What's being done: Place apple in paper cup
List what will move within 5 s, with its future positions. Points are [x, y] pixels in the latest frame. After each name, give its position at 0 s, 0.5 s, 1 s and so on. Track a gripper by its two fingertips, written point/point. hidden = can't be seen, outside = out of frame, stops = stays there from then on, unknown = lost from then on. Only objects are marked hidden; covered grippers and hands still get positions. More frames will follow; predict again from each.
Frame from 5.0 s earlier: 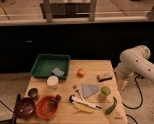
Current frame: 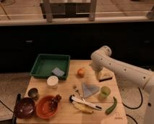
robot's right gripper: [98, 79]/[90, 66] [96, 78]/[88, 65] [95, 77]/[86, 65] [93, 76]/[84, 65] [91, 76]/[81, 66] [90, 77]/[80, 66] stops

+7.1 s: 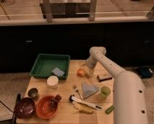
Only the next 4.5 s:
robot's right gripper: [91, 77]/[82, 67] [90, 76]/[82, 68] [89, 75]/[83, 69] [87, 73]/[85, 71] [87, 70]/[86, 69] [90, 72]/[84, 66] [92, 74]/[83, 64] [92, 74]/[82, 65] [89, 76]/[79, 67] [87, 77]/[78, 70]

